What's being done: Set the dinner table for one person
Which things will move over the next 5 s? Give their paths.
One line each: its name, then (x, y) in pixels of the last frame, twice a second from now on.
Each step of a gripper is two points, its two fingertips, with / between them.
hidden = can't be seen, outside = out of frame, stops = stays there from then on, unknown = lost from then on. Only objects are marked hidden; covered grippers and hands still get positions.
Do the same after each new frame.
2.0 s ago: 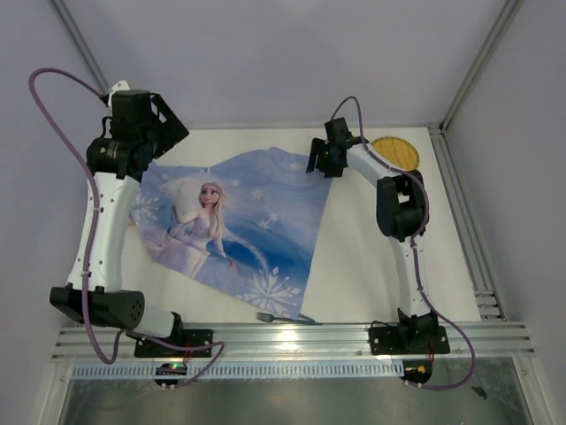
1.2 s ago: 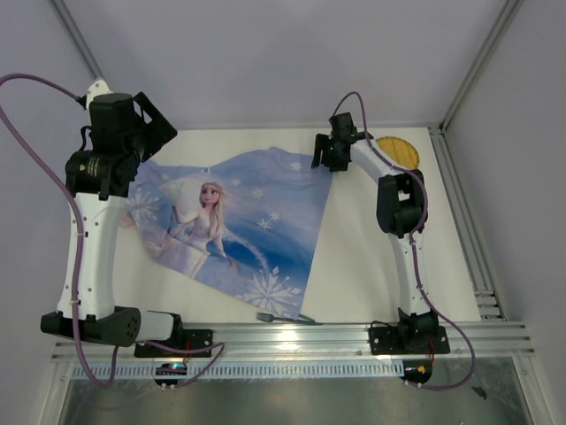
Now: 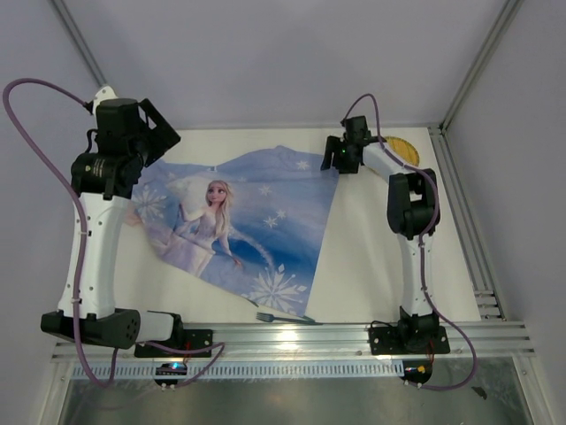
robot's left gripper: (145, 154)/(173, 132) (152, 157)/(179, 136) (152, 154)/(179, 134) (153, 153)/(179, 133) (154, 152)/(180, 132) (157, 152)/(183, 132) stops
robot's right gripper: (321, 169)/(338, 173) (299, 188)/(317, 186) (307, 183)/(320, 181) (300, 208)/(314, 207) (296, 229)/(310, 228) (298, 257)/(312, 257) (302, 289)/(317, 288) (297, 289)/(311, 289) (302, 289)/(302, 289) (299, 283)/(299, 283) (304, 272)/(304, 272)

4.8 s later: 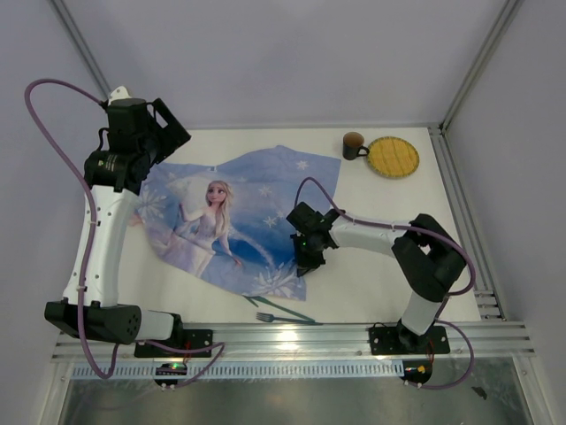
blue Elsa placemat cloth: (242, 219) (243, 215) (246, 213) (253, 213) (259, 213) stops
robot's left gripper: (159, 150)/(185, 131) (159, 150)/(185, 131) (160, 152)/(186, 132) (161, 152)/(187, 132) (163, 154)/(188, 134) (167, 151)/(191, 131) (171, 152)/(194, 132) (172, 154)/(196, 134) (173, 156)/(197, 137) (170, 158)/(195, 140) (168, 160)/(194, 142)
robot's right gripper: (299, 274)/(299, 274) (312, 267)/(312, 267) (324, 261)/(324, 261) (346, 257)/(346, 257) (354, 256)/(359, 257) (336, 249)/(361, 253) (277, 273)/(294, 263) (258, 296)/(274, 283) (245, 299)/(260, 287) (234, 295)/(249, 284) (235, 299)/(249, 289)

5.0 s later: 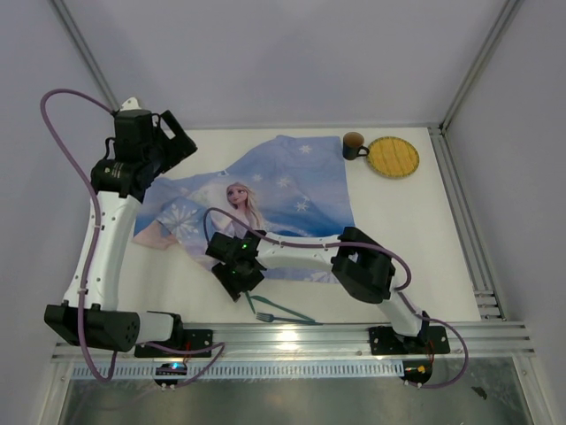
teal spoon: (241, 282) (233, 287) (243, 294) (247, 296) (248, 297) (248, 297) (248, 297) (248, 297) (248, 297) (245, 300) (244, 302)
robot's left gripper: (167, 160)/(193, 143) (165, 158)/(191, 140) (165, 157)/(191, 139) (172, 153)/(197, 134) (175, 155)/(199, 135) (169, 156)/(194, 137) (175, 174)/(199, 157) (174, 169)/(199, 154) stops
robot's right gripper: (235, 300)/(249, 289) (239, 297)/(241, 295) (249, 300)/(249, 299) (262, 295)/(262, 295) (253, 297)/(260, 290) (243, 288)/(250, 281) (238, 279)/(245, 273) (238, 277)/(246, 270) (244, 284)/(251, 277) (240, 293)/(247, 286) (240, 295)/(247, 288)

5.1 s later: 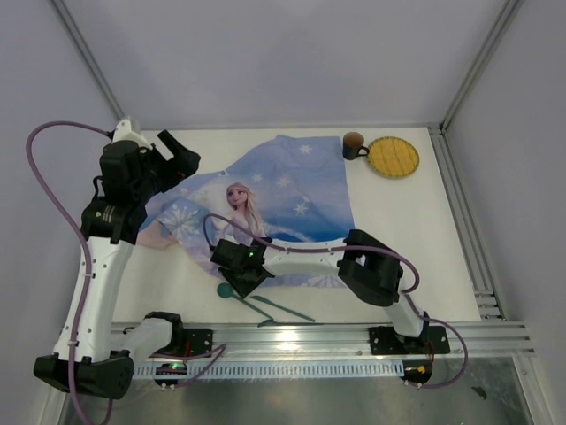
teal spoon: (244, 302) (244, 302) (244, 302) (244, 302) (244, 302) (244, 302) (248, 309) (252, 316) stops
robot's left gripper: (173, 171)/(198, 155) (173, 170)/(198, 155) (172, 170)/(197, 155) (172, 173)/(198, 157) (175, 174)/(200, 159) (175, 175)/(200, 160) (177, 176)/(202, 160) (177, 176)/(202, 160) (168, 181)/(194, 166) (152, 209)/(172, 192) (152, 231)/(168, 211)
robot's right gripper: (243, 293)/(251, 285) (237, 291)/(247, 282) (226, 305)/(235, 296) (220, 302)/(229, 292) (220, 299)/(229, 289) (228, 299)/(236, 289) (232, 312)/(239, 302) (242, 324)/(248, 314) (237, 295)/(245, 284) (259, 270)/(270, 259) (265, 263)/(277, 251)

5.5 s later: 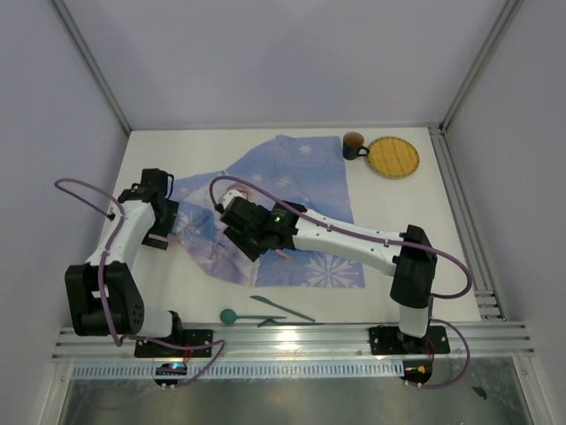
robot's left gripper: (164, 245)/(171, 219) (159, 256)/(162, 228) (166, 252)/(166, 226) (163, 230)/(163, 203) (165, 231)/(165, 231) (162, 226)/(162, 226) (150, 207)/(154, 197) (160, 221)/(169, 199) (168, 226)/(173, 212) (175, 218)/(175, 218) (167, 217)/(167, 217)
robot's right gripper: (252, 249)/(264, 236) (252, 252)/(265, 239) (254, 254)/(266, 240) (255, 260)/(268, 246) (255, 261)/(268, 248) (255, 266)/(268, 253) (256, 266)/(268, 254) (279, 268)/(293, 256) (280, 264)/(294, 252) (277, 262)/(291, 251) (275, 261)/(289, 250)

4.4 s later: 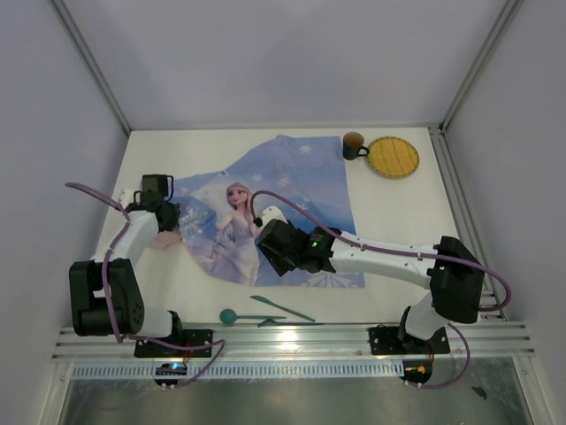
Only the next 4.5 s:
blue Elsa placemat cloth: (258, 216) (257, 217) (255, 219) (251, 222) stops
robot's left gripper: (174, 218)/(174, 218) (167, 213)/(167, 213) (163, 235)/(163, 235) (159, 269)/(159, 269) (140, 273)/(151, 252) (140, 268)/(152, 247) (157, 208)/(169, 193) (169, 216)/(178, 202) (168, 204)/(175, 190) (169, 182)/(175, 169)
robot's right gripper: (277, 262)/(291, 251) (275, 261)/(289, 250) (276, 258)/(290, 247) (273, 256)/(286, 246) (281, 265)/(294, 254) (284, 265)/(297, 254) (287, 262)/(300, 251) (298, 261)/(312, 251) (306, 259)/(321, 249) (321, 259)/(337, 250)

